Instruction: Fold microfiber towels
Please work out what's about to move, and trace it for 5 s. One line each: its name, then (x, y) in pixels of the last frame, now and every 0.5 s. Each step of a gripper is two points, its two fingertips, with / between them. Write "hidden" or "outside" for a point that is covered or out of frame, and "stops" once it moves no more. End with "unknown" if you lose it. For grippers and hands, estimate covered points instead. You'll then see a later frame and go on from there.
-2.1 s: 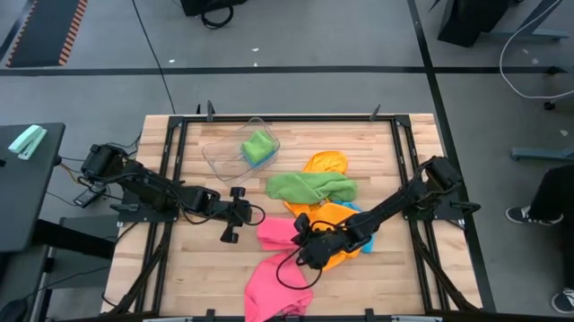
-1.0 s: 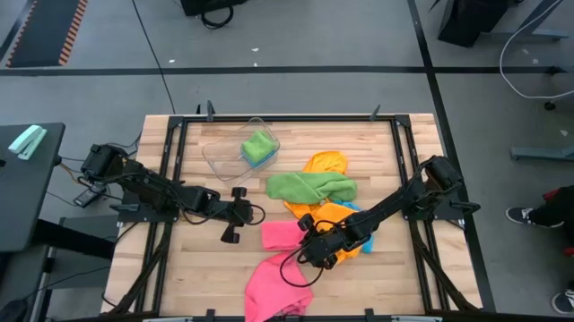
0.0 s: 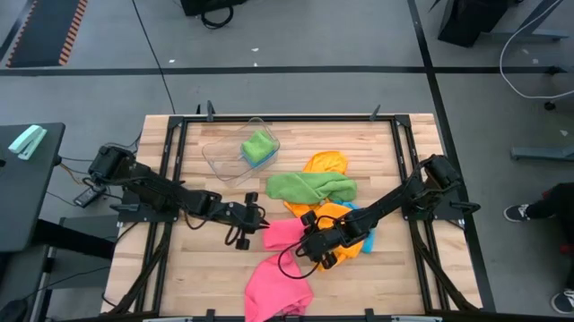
robot's left gripper: (269, 225)/(269, 228) (266, 233)/(266, 235) (266, 237)/(265, 238) (266, 236)/(265, 238) (266, 236)/(265, 237) (266, 236)/(265, 238) (266, 236)/(265, 238) (267, 238)/(267, 240) (269, 236)/(268, 241) (267, 229)/(264, 243) (257, 231)/(254, 240)
robot's right gripper: (304, 247)/(301, 239) (300, 253)/(296, 243) (285, 241)/(285, 231) (284, 253)/(282, 239) (291, 254)/(284, 237) (295, 251)/(289, 237) (295, 246)/(291, 237) (293, 242)/(293, 240) (294, 241)/(293, 239) (294, 236)/(294, 234) (291, 237)/(291, 234)

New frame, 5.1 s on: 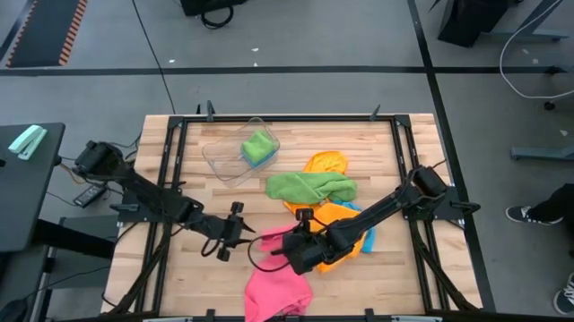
folded pink towel: (279, 239) (270, 228) (259, 199) (245, 161) (243, 146) (242, 142) (236, 142) (239, 141) (232, 146) (228, 143) (231, 140)
robot's left gripper: (255, 233)/(253, 242) (248, 244)/(246, 249) (245, 251)/(243, 256) (247, 245)/(246, 246) (256, 215)/(256, 217) (253, 212)/(253, 213) (239, 209)/(239, 209) (232, 205)/(232, 205) (226, 196)/(226, 197) (218, 194)/(218, 195) (221, 175)/(223, 180)
robot's right gripper: (289, 236)/(289, 233) (283, 229)/(283, 226) (273, 205)/(274, 202) (252, 165)/(253, 164) (252, 138)/(253, 136) (245, 145)/(247, 144) (238, 147)/(239, 146) (241, 143)/(243, 141) (235, 148)/(236, 147) (230, 147)/(231, 145) (232, 143)/(233, 142)

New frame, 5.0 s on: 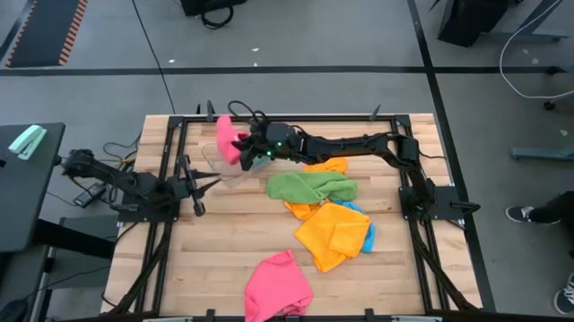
folded pink towel: (231, 140) (225, 143) (214, 139) (214, 152) (212, 151) (216, 147) (216, 149) (221, 155) (226, 162) stops
robot's left gripper: (221, 175)/(223, 180) (221, 183)/(222, 190) (219, 186)/(220, 192) (218, 189)/(219, 194) (218, 189)/(219, 194) (218, 184)/(219, 189) (219, 187)/(219, 191) stops
robot's right gripper: (232, 143)/(233, 142) (229, 150)/(230, 149) (215, 141)/(217, 139) (215, 156)/(216, 154) (213, 150)/(214, 149) (218, 142)/(219, 142) (215, 139)/(217, 139) (224, 156)/(225, 155) (230, 162)/(231, 162) (231, 164)/(232, 163) (232, 164)/(237, 162)

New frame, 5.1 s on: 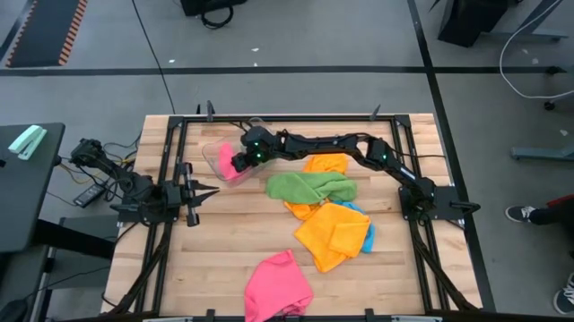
folded green towel: hidden hidden hidden (257, 147) (257, 147) (257, 147) (257, 147) (258, 147) (260, 150) (262, 154) (263, 158)
robot's left gripper: (220, 189)/(220, 191) (220, 190)/(220, 192) (220, 174)/(220, 175) (229, 163)/(230, 164) (235, 164)/(236, 165) (230, 159)/(231, 161) (236, 157)/(236, 158) (235, 159)/(235, 159) (244, 163)/(244, 163) (242, 173)/(242, 174) (241, 168)/(241, 169)
robot's right gripper: (231, 163)/(238, 160) (229, 152)/(237, 147) (241, 156)/(246, 146) (255, 147)/(258, 135) (261, 157)/(264, 146) (272, 162)/(275, 150) (269, 165)/(272, 153) (267, 168)/(270, 155) stops

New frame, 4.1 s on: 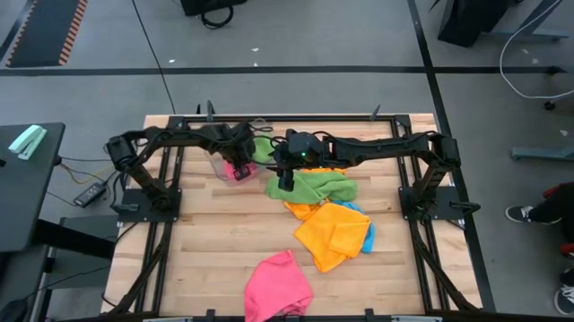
clear plastic container: (243, 153) (244, 156) (244, 160) (245, 162) (246, 163) (246, 163) (244, 167) stops
folded green towel: (261, 150) (262, 155) (263, 159) (264, 162) (265, 164) stops
folded blue towel: (261, 156) (262, 160) (263, 164) (264, 167) (265, 168) (265, 169) stops
robot's left gripper: (245, 164)/(245, 164) (241, 173)/(241, 175) (236, 165)/(236, 166) (236, 165)/(236, 166) (238, 167)/(238, 167) (241, 165)/(241, 165) (248, 176)/(247, 176) (245, 171)/(244, 172) (245, 164)/(245, 166) (257, 191)/(257, 192) (255, 213)/(255, 216)
robot's right gripper: (267, 168)/(269, 156) (267, 169)/(269, 156) (267, 169)/(269, 156) (267, 169)/(269, 157) (266, 170)/(268, 157) (264, 172)/(266, 159) (264, 173)/(266, 160) (265, 173)/(266, 160) (275, 179)/(275, 167) (283, 205)/(281, 193) (292, 235)/(289, 223)

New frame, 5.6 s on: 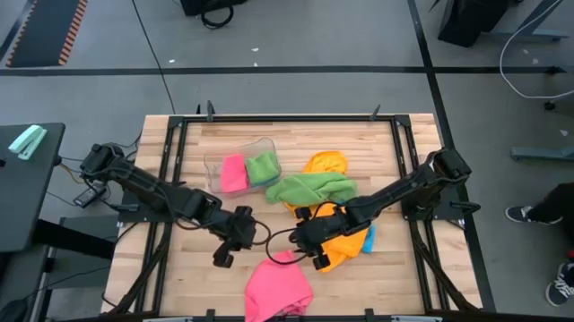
crumpled pink towel: (277, 288) (277, 288) (277, 288) (277, 288) (278, 285) (280, 268) (282, 254) stops
robot's left gripper: (251, 247)/(250, 249) (249, 250)/(249, 252) (250, 249)/(249, 251) (250, 249)/(249, 250) (250, 249)/(250, 250) (255, 235)/(254, 240) (261, 245)/(259, 252) (259, 260)/(256, 266) (257, 262)/(254, 269) (255, 269)/(255, 270) (260, 257)/(259, 257)
robot's right gripper: (294, 252)/(290, 241) (289, 265)/(285, 254) (291, 266)/(286, 256) (288, 266)/(284, 259) (286, 259)/(285, 257) (287, 228)/(286, 225) (290, 221)/(290, 219) (290, 226)/(290, 224) (292, 231)/(291, 228) (291, 232)/(291, 229) (292, 238)/(292, 236)

